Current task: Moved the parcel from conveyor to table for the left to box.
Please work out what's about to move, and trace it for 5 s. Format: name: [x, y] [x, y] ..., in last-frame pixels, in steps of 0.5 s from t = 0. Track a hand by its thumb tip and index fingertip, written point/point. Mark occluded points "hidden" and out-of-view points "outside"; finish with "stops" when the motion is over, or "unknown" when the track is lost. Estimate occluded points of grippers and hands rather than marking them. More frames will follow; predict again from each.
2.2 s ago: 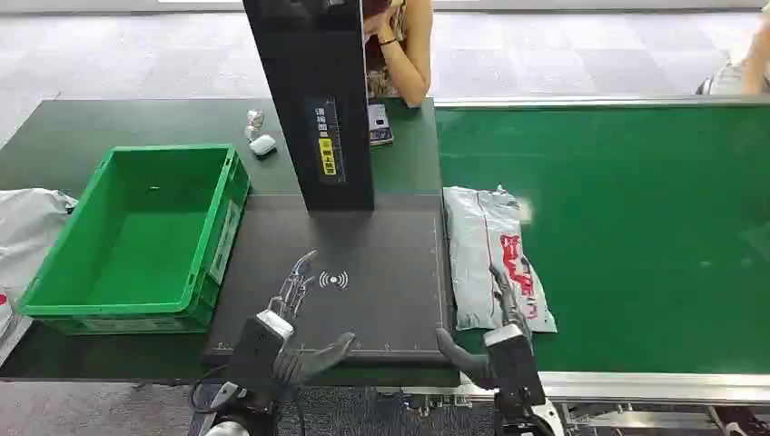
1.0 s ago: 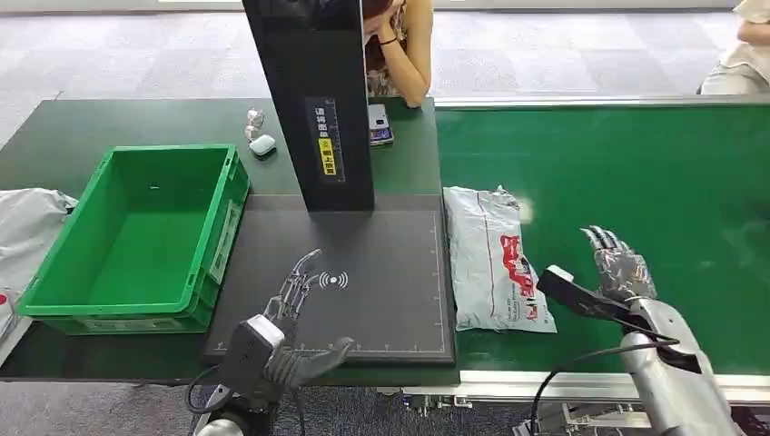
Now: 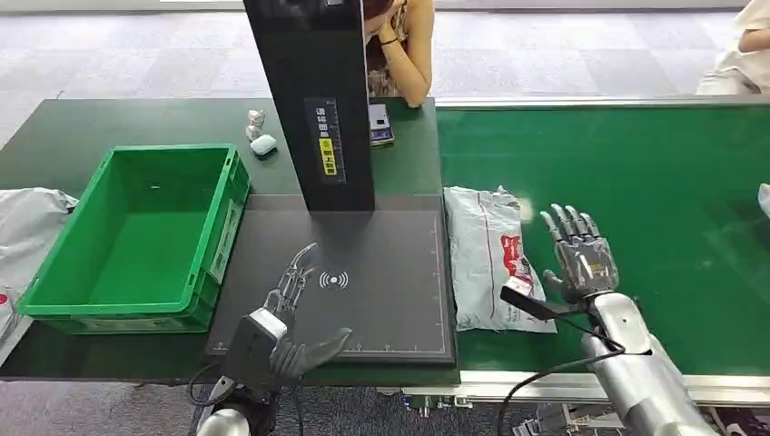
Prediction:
grey plastic parcel with red print: [494, 260] [494, 260] [494, 260] [494, 260] [494, 260] [492, 260] [487, 259] [486, 256] [520, 246] [550, 240] [517, 234]
white plastic parcel with round red mark: [766, 202] [764, 212] [762, 221] [760, 231] [757, 240] [753, 244] [759, 234] hidden hidden hidden hidden
left robot hand: [349, 331]/[316, 245] [355, 336]/[322, 248] [357, 340]/[326, 251] [359, 344]/[330, 254] [362, 347]/[334, 257] [364, 347]/[338, 257] [365, 348]/[340, 257] [364, 343]/[338, 252] stops
right robot hand: [546, 273]/[543, 213] [535, 275]/[541, 214] [538, 266]/[549, 205] [540, 257]/[556, 196] [537, 251]/[553, 195] [514, 267]/[524, 232] [502, 286]/[511, 260] [500, 288]/[507, 267] [542, 262]/[555, 240] [569, 241]/[590, 209] [538, 206]/[548, 169]

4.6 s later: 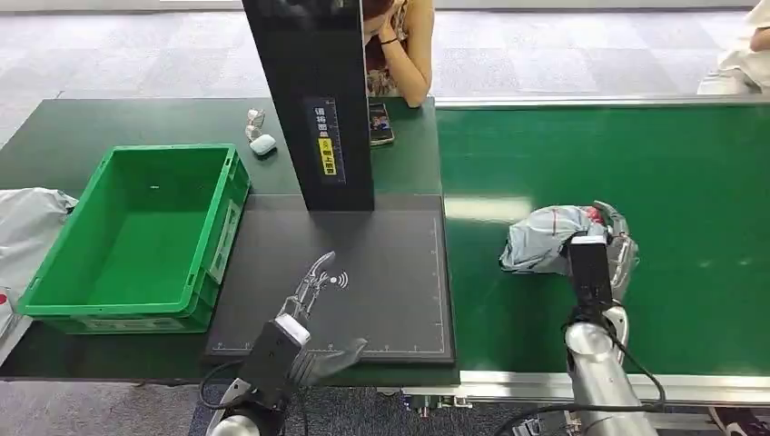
grey plastic parcel with red print: [556, 240] [508, 232] [435, 190] [373, 166] [355, 219] [334, 261] [327, 290] [331, 292] [345, 296] [356, 298] [347, 294]
left robot hand: [365, 341]/[334, 253] [365, 342]/[336, 253] [357, 321]/[320, 235] [340, 297]/[292, 217] [296, 272]/[226, 206] [292, 278]/[219, 212] [282, 285]/[206, 220] [304, 304]/[239, 230] [342, 325]/[321, 254] [341, 321]/[358, 279] [339, 315]/[356, 282]
right robot hand: [573, 237]/[596, 202] [529, 199]/[537, 160] [458, 140]/[454, 102] [394, 105]/[382, 71] [360, 167]/[353, 141] [327, 221]/[327, 179] [373, 258]/[362, 224] [444, 285]/[433, 246] [474, 285]/[463, 246] [501, 289]/[484, 244] [525, 293]/[505, 241]

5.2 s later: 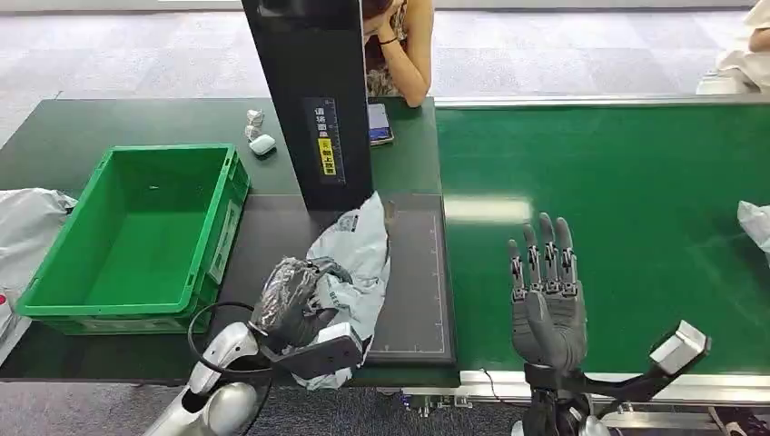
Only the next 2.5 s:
grey plastic parcel with red print: [339, 291] [270, 257] [201, 222] [132, 188] [155, 197] [160, 199]
white plastic parcel with round red mark: [762, 236] [759, 244] [757, 252] [754, 260] [750, 266] [746, 270]
left robot hand: [337, 312]/[349, 278] [261, 266]/[268, 234] [184, 220]/[187, 189] [108, 175]/[106, 145] [134, 185]/[22, 135] [280, 279]/[215, 200]
right robot hand: [532, 295]/[511, 241] [529, 294]/[507, 240] [527, 293]/[503, 239] [525, 293]/[499, 238] [529, 299]/[514, 247] [470, 308]/[501, 250]

